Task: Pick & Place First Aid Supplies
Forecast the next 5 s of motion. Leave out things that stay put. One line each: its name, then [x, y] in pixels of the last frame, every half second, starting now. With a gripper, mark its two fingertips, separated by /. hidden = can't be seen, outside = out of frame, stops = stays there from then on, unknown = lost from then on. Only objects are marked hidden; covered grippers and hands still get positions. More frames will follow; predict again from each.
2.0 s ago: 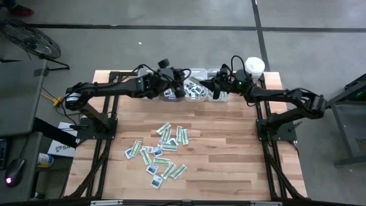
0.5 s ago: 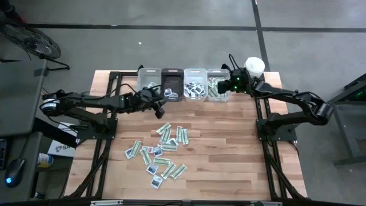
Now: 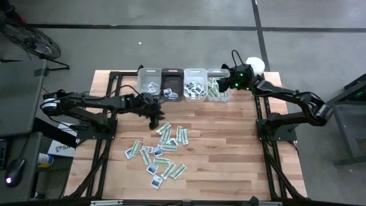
green-and-white wrapped bandage: [164, 128] [164, 128] [164, 128] [164, 128] [164, 127] [167, 120] [181, 106] [192, 97] stops
robot's left gripper: [165, 115]/[165, 119] [160, 131]/[157, 135] [159, 130]/[156, 133] [162, 128]/[159, 131] [161, 130]/[160, 131] [163, 123]/[163, 123] [177, 108]/[177, 108] [186, 100]/[186, 100] stops
robot's right gripper: [216, 81]/[219, 80] [215, 80]/[218, 78] [214, 80]/[217, 79] [214, 81]/[216, 80] [213, 81]/[216, 80] [210, 86]/[212, 84] [205, 93]/[205, 91] [205, 95]/[205, 93] [203, 95]/[202, 93] [199, 96]/[198, 95] [196, 95]/[196, 94]

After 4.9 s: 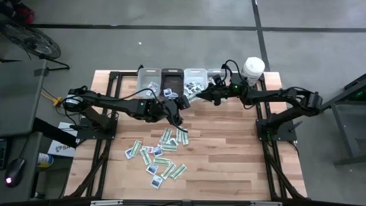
green-and-white wrapped bandage: [194, 96] [194, 96] [201, 91] [208, 86] [214, 81] [216, 82] [218, 84] hidden hidden hidden hidden
robot's left gripper: [187, 99]/[187, 99] [188, 100]/[188, 100] [178, 96]/[176, 100] [163, 99]/[163, 104] [159, 100]/[160, 105] [157, 99]/[159, 103] [156, 101]/[157, 105] [158, 109]/[158, 113] [156, 120]/[156, 124] [156, 122]/[155, 126] [161, 128]/[163, 130]
robot's right gripper: [196, 95]/[195, 94] [196, 94]/[196, 94] [197, 90]/[197, 90] [208, 81]/[208, 81] [216, 78]/[216, 78] [221, 82]/[221, 82] [220, 85]/[221, 83] [220, 81]/[223, 76] [217, 77]/[221, 72] [212, 95]/[216, 89] [219, 100]/[224, 94]

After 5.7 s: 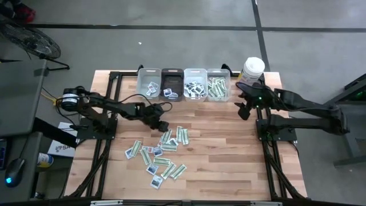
green-and-white wrapped bandage: [166, 136] [166, 136] [166, 136] [168, 134] [170, 131] [184, 106] [191, 91] [192, 90] [192, 90] [192, 90] [201, 88]
robot's left gripper: [164, 129]/[168, 131] [166, 133]/[170, 134] [166, 130]/[169, 132] [166, 131]/[166, 131] [171, 125]/[171, 125] [183, 102]/[184, 102] [189, 87]/[189, 87] [189, 88]/[189, 88] [189, 88]/[189, 88] [188, 86]/[189, 88] [175, 76]/[180, 83]
robot's right gripper: [234, 103]/[238, 97] [234, 105]/[237, 98] [234, 106]/[237, 99] [234, 106]/[237, 99] [231, 107]/[233, 100] [220, 106]/[222, 99] [205, 101]/[205, 94] [194, 99]/[193, 93] [190, 97]/[190, 95] [191, 96]/[191, 96] [195, 89]/[195, 89]

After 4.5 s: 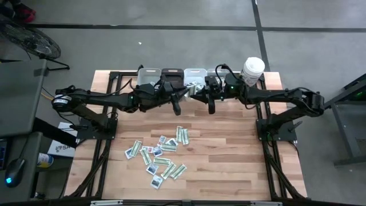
green-and-white wrapped bandage: [192, 90] [201, 88] [211, 85] [217, 86] stops
robot's left gripper: [188, 86]/[189, 88] [175, 76]/[180, 83] [158, 75]/[164, 82] [153, 77]/[158, 85] [153, 77]/[157, 85] [161, 88]/[163, 96] [164, 101]/[167, 107] [170, 111]/[173, 117] [172, 122]/[175, 125] [175, 126]/[178, 129] [176, 128]/[179, 130]
robot's right gripper: [191, 96]/[191, 96] [195, 89]/[195, 89] [214, 83]/[214, 83] [223, 86]/[223, 86] [223, 87]/[224, 87] [225, 88]/[228, 88] [221, 91]/[224, 90] [229, 87]/[232, 86] [234, 88]/[237, 86] stops

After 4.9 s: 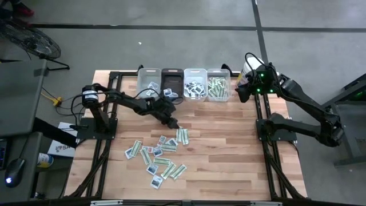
green-and-white wrapped bandage: [180, 134] [180, 134] [181, 135] [181, 135] [187, 115] [192, 98] [193, 84] [193, 79] [194, 80] [197, 79] [215, 74]
robot's left gripper: [176, 127]/[179, 130] [178, 129]/[181, 132] [178, 130]/[180, 131] [179, 129]/[179, 129] [184, 115]/[184, 115] [186, 86]/[186, 86] [189, 73]/[189, 73] [189, 73]/[189, 73] [189, 74]/[189, 74] [189, 72]/[189, 76] [180, 65]/[181, 72]
robot's right gripper: [235, 90]/[238, 88] [235, 90]/[238, 88] [235, 91]/[238, 89] [235, 92]/[237, 89] [231, 91]/[233, 88] [216, 88]/[217, 84] [200, 83]/[201, 80] [194, 85]/[194, 82] [194, 83]/[194, 83] [194, 82]/[194, 82] [215, 76]/[215, 76]

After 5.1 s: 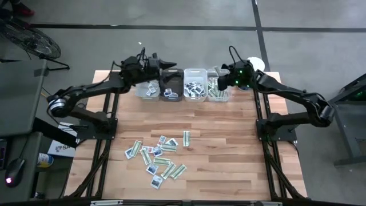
green-and-white wrapped bandage: [218, 73] [218, 83] [217, 84] stops
robot's left gripper: [177, 64]/[179, 72] [168, 69]/[170, 77] [168, 75]/[169, 83] [168, 78]/[168, 86] [168, 89]/[168, 97] [177, 112]/[175, 120] [181, 126]/[180, 134] [190, 137]/[188, 145] [190, 142]/[189, 150] [187, 142]/[186, 150] [185, 140]/[184, 147]
robot's right gripper: [218, 78]/[218, 78] [222, 87]/[222, 87] [221, 88]/[221, 88] [220, 88]/[222, 88] [220, 85]/[222, 85] [220, 88]/[222, 86] [229, 96]/[229, 94] [232, 99]/[233, 97] stops

